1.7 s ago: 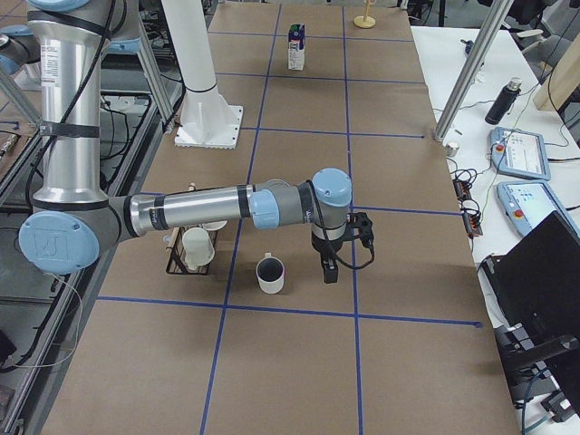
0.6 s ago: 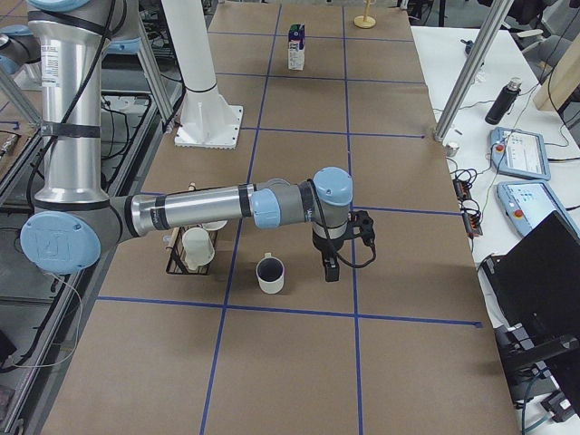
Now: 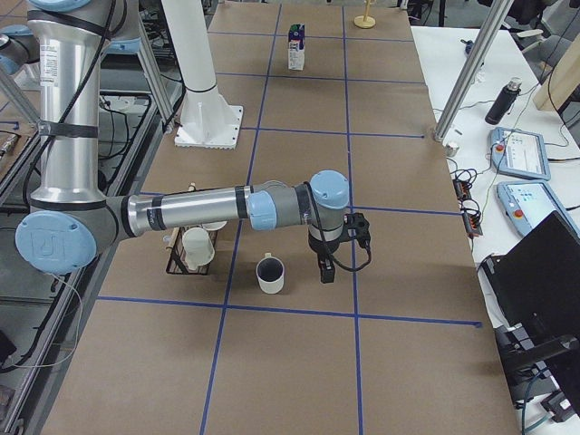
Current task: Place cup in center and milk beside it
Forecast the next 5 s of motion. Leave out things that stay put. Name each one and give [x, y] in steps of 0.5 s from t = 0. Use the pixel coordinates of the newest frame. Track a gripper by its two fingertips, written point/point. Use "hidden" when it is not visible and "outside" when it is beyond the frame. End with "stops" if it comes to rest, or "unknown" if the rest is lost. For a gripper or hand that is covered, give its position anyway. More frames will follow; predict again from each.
white mug with dark interior: [270, 275] [270, 275] [270, 275] [270, 275] [273, 268] [276, 259] [285, 231] [301, 181] [317, 131] [323, 126] [329, 125]
left gripper: [327, 283]/[326, 275] [304, 289]/[304, 281] [289, 295]/[289, 287] [288, 299]/[288, 291] [288, 291]/[288, 283] [289, 277]/[289, 271] [296, 244]/[295, 239] [310, 188]/[310, 184] [325, 133]/[324, 128] [330, 129]/[329, 124] [334, 128]/[333, 123]

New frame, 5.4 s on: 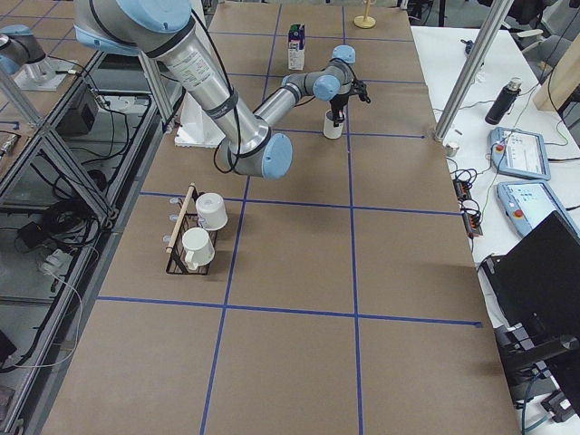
left gripper: [338, 127]/[337, 122] [343, 157]/[342, 153] [349, 188]/[347, 183] [354, 218]/[352, 214] [353, 229]/[351, 224] [352, 237]/[350, 232] [351, 241]/[349, 235] stops
right gripper: outside outside outside [311, 24]/[311, 21] [306, 30]/[306, 26] [302, 35]/[302, 32] [301, 40]/[301, 36] stops

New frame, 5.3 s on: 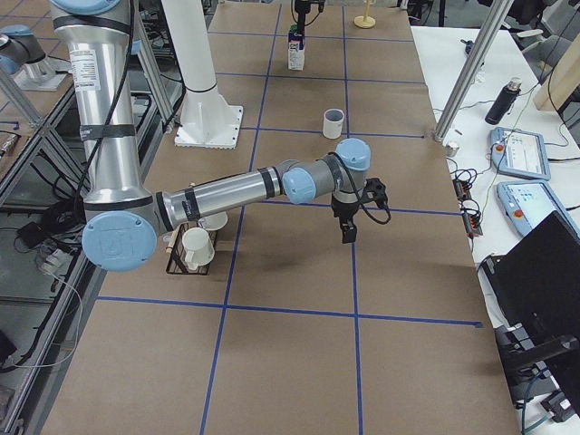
blue and white milk carton: [296, 47] [308, 50] [320, 53] [334, 60] [354, 79] [362, 92] [359, 98] [356, 104] stops
left gripper: [349, 243]/[348, 237] [348, 251]/[347, 245] [348, 259]/[347, 253] [346, 266]/[345, 260] [343, 270]/[342, 264] stops
right gripper: [301, 43]/[301, 41] [313, 46]/[313, 43] [326, 49]/[326, 46] [340, 55]/[340, 52] [361, 72]/[361, 69] [369, 83]/[369, 80] [366, 89]/[366, 86] [363, 94]/[363, 91] [358, 78]/[358, 75] [354, 62]/[354, 59] [343, 41]/[343, 38]

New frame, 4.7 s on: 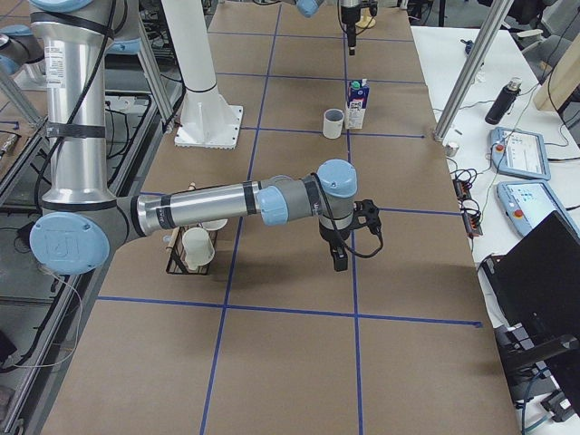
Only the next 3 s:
right gripper: [352, 55]/[352, 52] [337, 30]/[337, 27] [327, 14]/[327, 11] outside outside outside outside

